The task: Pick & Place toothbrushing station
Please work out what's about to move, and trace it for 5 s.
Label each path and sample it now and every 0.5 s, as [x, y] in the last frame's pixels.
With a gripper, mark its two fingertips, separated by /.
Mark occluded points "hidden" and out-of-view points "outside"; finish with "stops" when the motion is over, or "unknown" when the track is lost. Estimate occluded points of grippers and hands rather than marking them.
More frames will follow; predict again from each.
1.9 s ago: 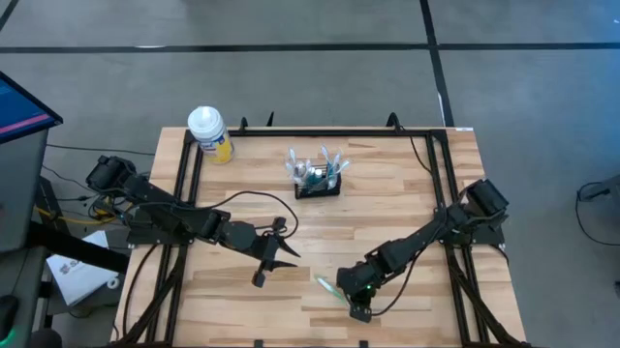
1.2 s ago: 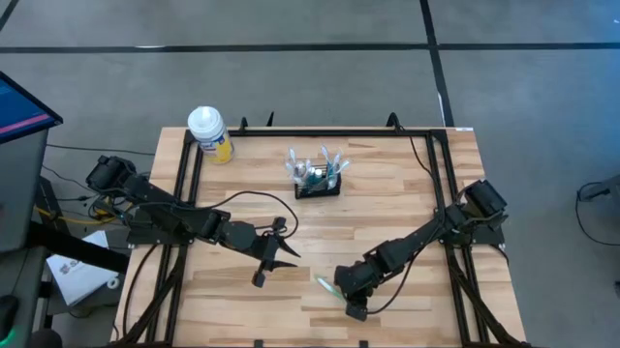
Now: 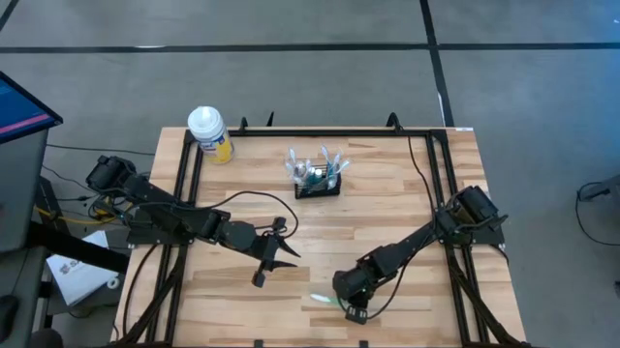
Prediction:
green wrapped toothbrush: [332, 301] [322, 283] [309, 270] [303, 264] [300, 258] stops
robot's left gripper: [300, 258]/[298, 266] [300, 258]/[298, 266] [298, 263]/[295, 271] [296, 261]/[293, 272] [292, 248]/[291, 261] [291, 240]/[290, 250] [290, 250]/[290, 251] stops
robot's right gripper: [353, 306]/[353, 306] [342, 295]/[342, 295] [327, 281]/[327, 281] [318, 271]/[318, 271] [307, 263]/[307, 263] [303, 264]/[303, 264] [304, 264]/[304, 264] [303, 267]/[303, 263] [308, 253]/[307, 249] [322, 238]/[322, 233] [334, 240]/[333, 235]

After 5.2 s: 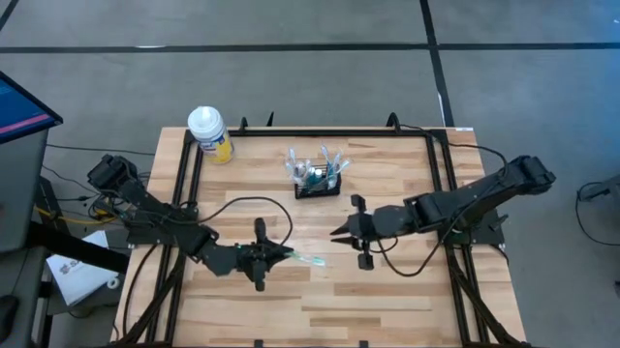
green wrapped toothbrush: [304, 258] [308, 247] [308, 241] [310, 238] [314, 233] [316, 228] [320, 226] [324, 223] [327, 211] [330, 199] [333, 187]
robot's left gripper: [294, 250]/[294, 251] [301, 240]/[301, 241] [301, 239]/[301, 241] [303, 237]/[303, 238] [309, 231]/[309, 232] [315, 226]/[315, 228] [320, 222]/[320, 223] [320, 219]/[320, 225] stops
robot's right gripper: [332, 240]/[331, 235] [323, 237]/[322, 232] [324, 228]/[324, 228] [326, 238]/[326, 236] [326, 237]/[325, 228] [326, 230]/[325, 221] [325, 231]/[325, 224] [325, 227]/[325, 227] [325, 218]/[325, 217] [332, 198]/[332, 198] [334, 185]/[334, 185]

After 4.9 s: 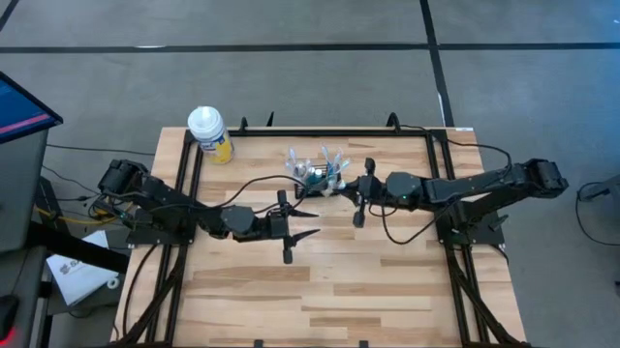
green wrapped toothbrush: [332, 189] [336, 177] stops
robot's left gripper: [319, 217]/[321, 229] [319, 217]/[320, 229] [319, 217]/[320, 230] [319, 217]/[320, 230] [319, 217]/[320, 230] [319, 218]/[320, 230] [319, 218]/[320, 230] [319, 218]/[320, 230] [319, 217]/[320, 229] [296, 206]/[297, 218] [262, 199]/[263, 210]
robot's right gripper: [333, 188]/[333, 188] [335, 175]/[335, 175] [337, 170]/[338, 170] [335, 172]/[335, 171] [332, 174]/[332, 174] [329, 175]/[330, 174] [329, 177]/[330, 173] [338, 178]/[341, 168] [349, 180]/[353, 171] [371, 194]/[372, 188] [383, 205]/[383, 198]

